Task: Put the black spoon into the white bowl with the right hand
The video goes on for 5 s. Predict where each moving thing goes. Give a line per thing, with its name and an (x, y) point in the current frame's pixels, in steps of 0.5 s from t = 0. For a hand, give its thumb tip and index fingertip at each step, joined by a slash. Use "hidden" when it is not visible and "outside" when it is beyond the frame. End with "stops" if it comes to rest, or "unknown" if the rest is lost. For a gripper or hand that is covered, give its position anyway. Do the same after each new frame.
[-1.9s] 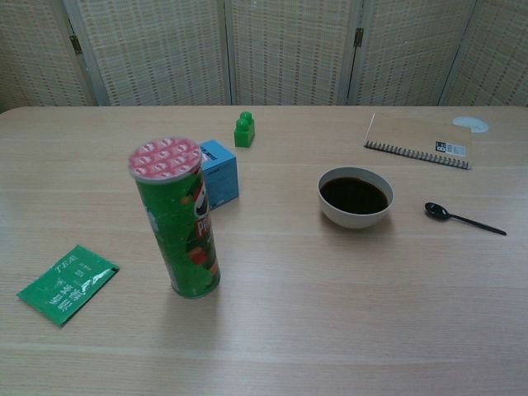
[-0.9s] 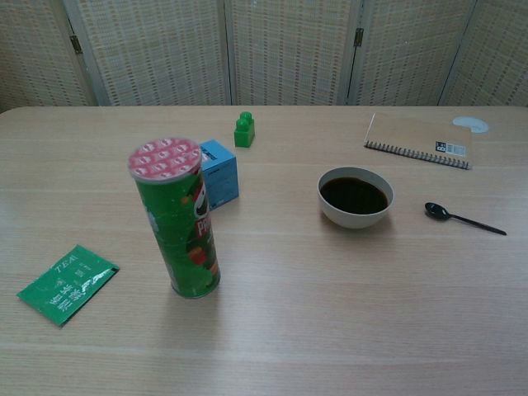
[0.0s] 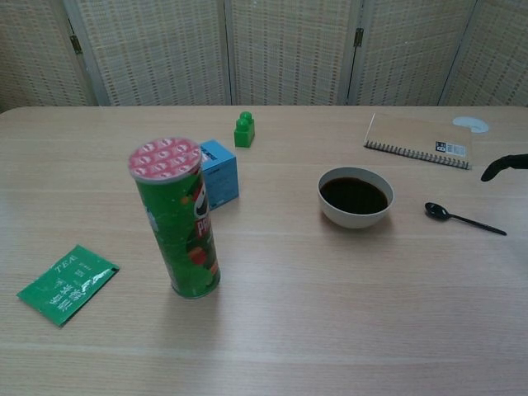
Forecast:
black plastic spoon: (462, 219) (462, 219) (457, 216) (434, 202) (444, 215) (448, 219) (444, 226) (463, 248) stops
right robot hand: (526, 202)/(483, 179) (506, 216)/(453, 193) (486, 227)/(433, 207) (476, 241)/(421, 214) (512, 247)/(454, 227) (514, 259)/(454, 236) (524, 257)/(465, 239) (526, 239)/(476, 220) (526, 207)/(494, 176) (526, 218)/(496, 155) (520, 241)/(474, 158)

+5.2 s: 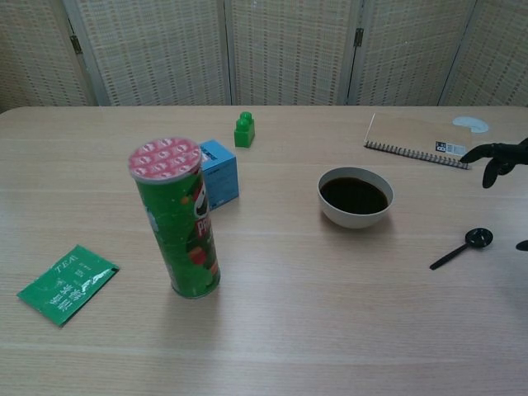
black plastic spoon: (463, 248) (463, 248) (463, 248) (463, 248) (463, 248) (463, 248) (462, 248) (460, 243) (459, 215) (429, 186) (359, 172)
right robot hand: (516, 247)/(460, 161) (485, 252)/(449, 217) (464, 264)/(441, 239) (450, 266)/(433, 250) (453, 265)/(439, 253) (452, 262)/(440, 252) (447, 262)/(440, 255) (444, 255)/(440, 251) (442, 225)/(438, 223) (412, 186)/(407, 185) (347, 163)/(344, 163)

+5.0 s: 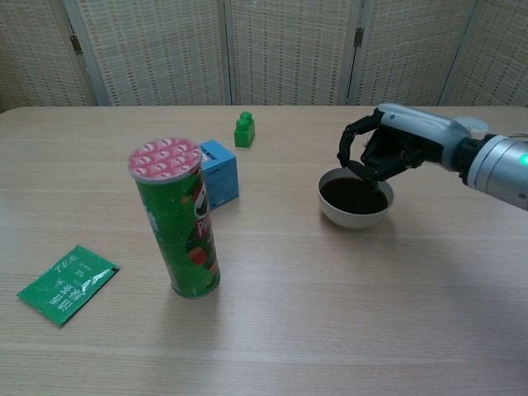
black plastic spoon: (359, 172) (322, 175) (332, 188) (339, 182) (333, 187) (353, 185) (335, 185) (351, 190) (350, 184) (338, 189) (351, 195)
right robot hand: (347, 163)/(344, 163) (314, 163)/(310, 163) (321, 180)/(318, 181) (329, 170)/(325, 170) (321, 178)/(317, 180) (342, 173)/(338, 174) (324, 176)/(320, 176) (338, 179)/(335, 179) (340, 173)/(336, 174) (326, 182)/(322, 183) (354, 184)/(343, 158)

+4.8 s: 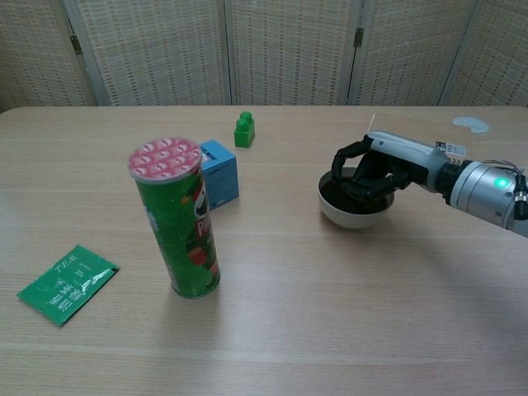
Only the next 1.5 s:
black plastic spoon: (353, 191) (347, 201) stops
right robot hand: (340, 181)/(337, 179) (376, 188)/(352, 127) (499, 180)/(487, 107) outside

